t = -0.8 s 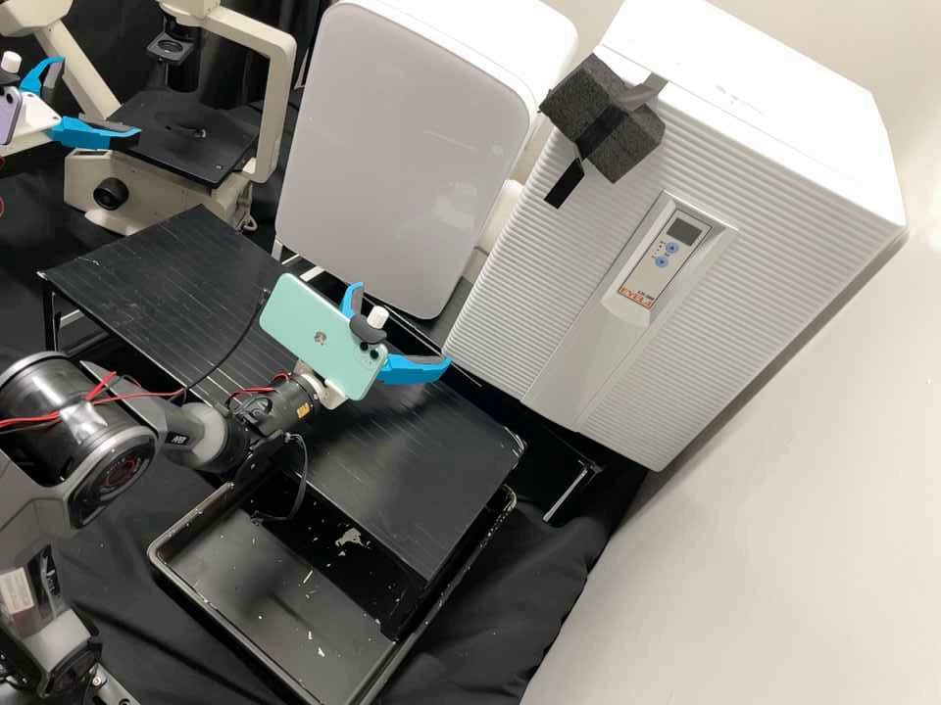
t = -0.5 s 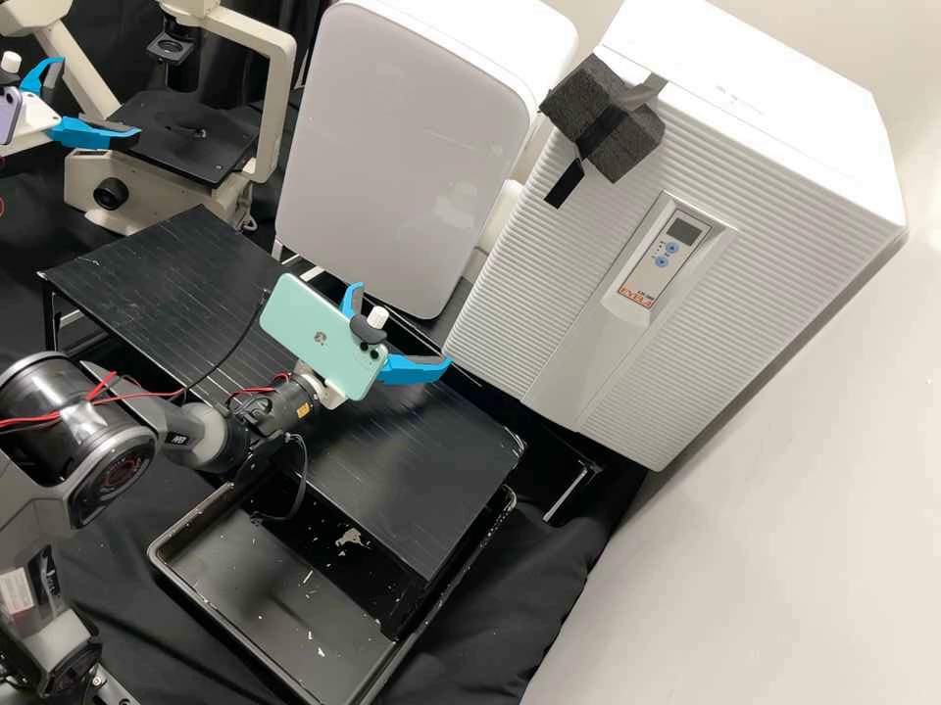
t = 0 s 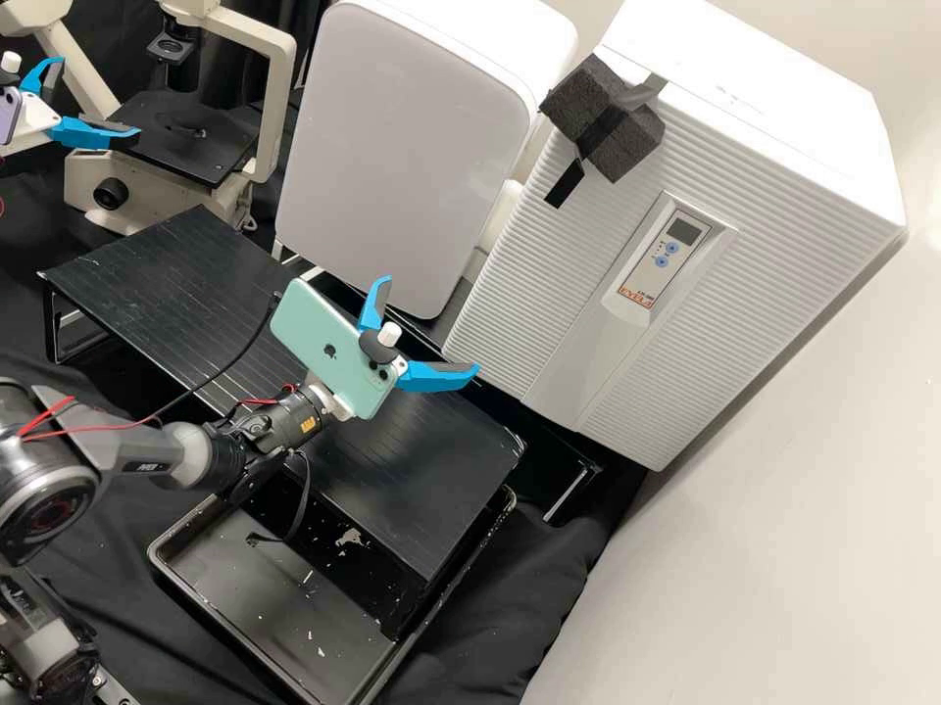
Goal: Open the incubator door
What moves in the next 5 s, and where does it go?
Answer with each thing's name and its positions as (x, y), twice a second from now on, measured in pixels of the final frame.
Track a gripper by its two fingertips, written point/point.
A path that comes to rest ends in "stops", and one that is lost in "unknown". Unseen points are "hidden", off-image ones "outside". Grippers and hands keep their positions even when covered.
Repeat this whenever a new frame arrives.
white ribbed incubator door: (644, 276) (644, 276) (644, 276) (644, 276) (644, 276) (644, 276) (644, 276) (644, 279) (646, 291) (648, 303) (653, 322)
right gripper: (390, 278)/(478, 366) (454, 216)/(544, 319) (487, 199)/(575, 299) (499, 201)/(581, 299) (506, 212)/(574, 295) (507, 214)/(565, 281) (507, 215)/(558, 266) (507, 221)/(552, 267) (508, 246)/(541, 287) (508, 271)/(529, 306) (504, 281)/(522, 317)

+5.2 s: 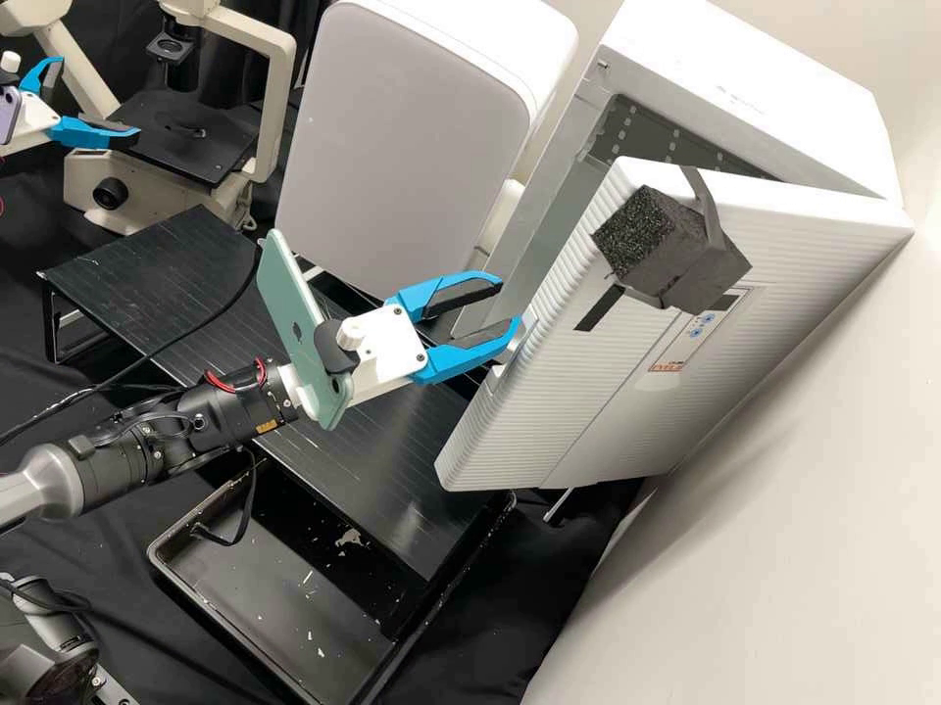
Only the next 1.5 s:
white ribbed incubator door: (656, 331) (662, 341) (663, 342) (678, 364)
right gripper: (501, 281)/(520, 319) (462, 226)/(503, 283) (463, 254)/(516, 317) (501, 300)/(549, 397)

